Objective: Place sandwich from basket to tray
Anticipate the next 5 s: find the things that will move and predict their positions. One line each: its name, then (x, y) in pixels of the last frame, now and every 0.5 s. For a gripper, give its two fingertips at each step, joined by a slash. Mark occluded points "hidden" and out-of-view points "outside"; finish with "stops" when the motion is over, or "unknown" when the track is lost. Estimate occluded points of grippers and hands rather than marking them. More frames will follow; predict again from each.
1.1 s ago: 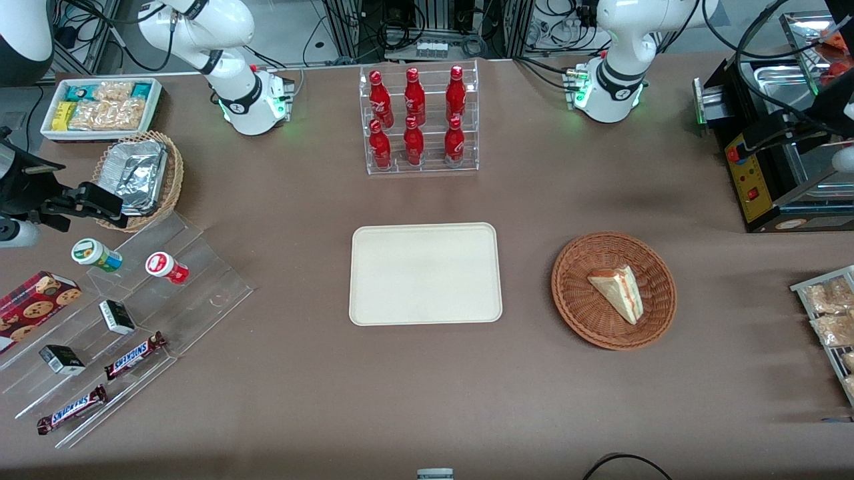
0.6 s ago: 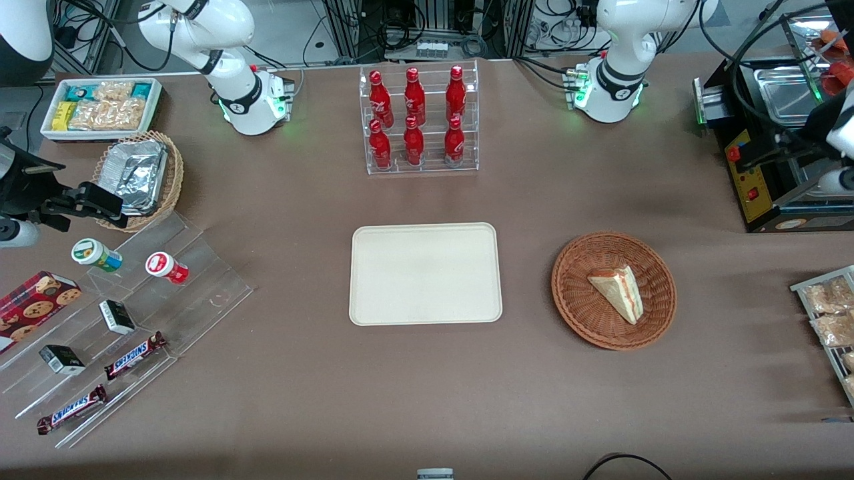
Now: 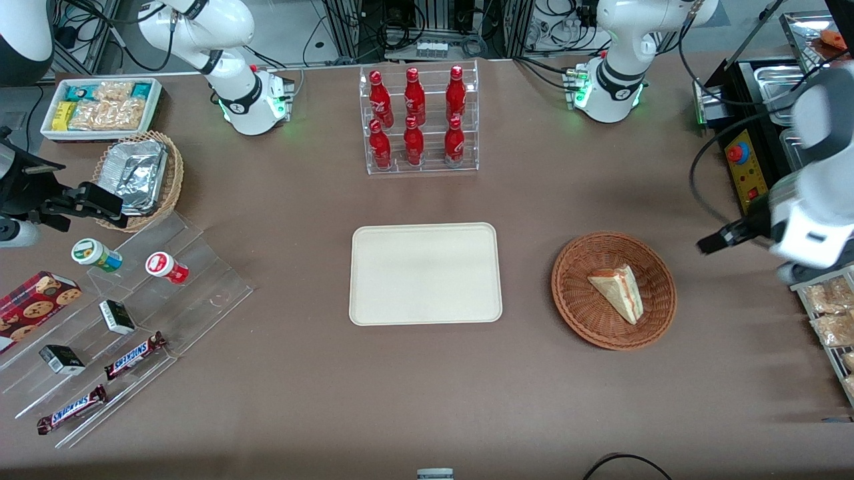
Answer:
triangular sandwich: (618, 292) (618, 292) (618, 292) (618, 292) (609, 288) (587, 277) (512, 273) (449, 272) (424, 272) stops
gripper: (700, 249)/(741, 229) (635, 280)/(663, 256) (617, 283)/(642, 260) (610, 284)/(632, 264) (616, 283)/(624, 275) (606, 253)/(611, 249) (492, 241)/(498, 239) (434, 252)/(439, 251) (422, 256)/(428, 255) (406, 260)/(437, 254) (455, 238)/(498, 222)

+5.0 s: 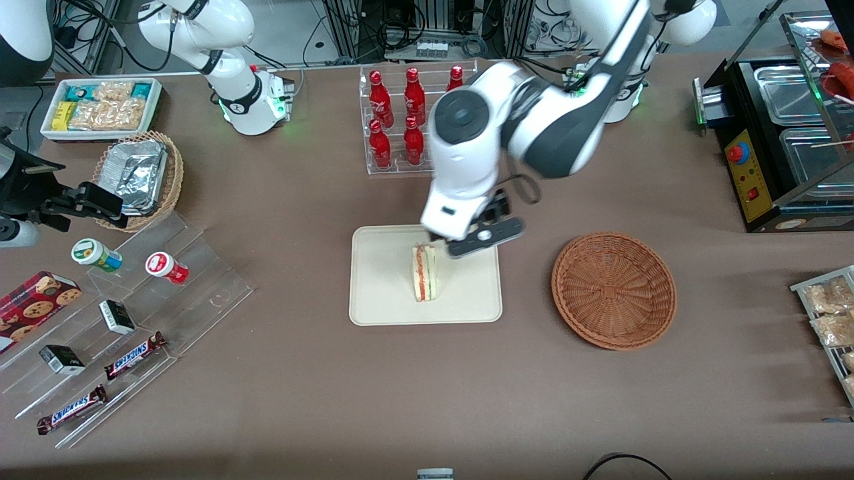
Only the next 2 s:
gripper: (451, 240)/(493, 224) (559, 233)/(602, 207) (668, 217)/(716, 197) (735, 186)/(787, 177) (738, 175)/(790, 170)

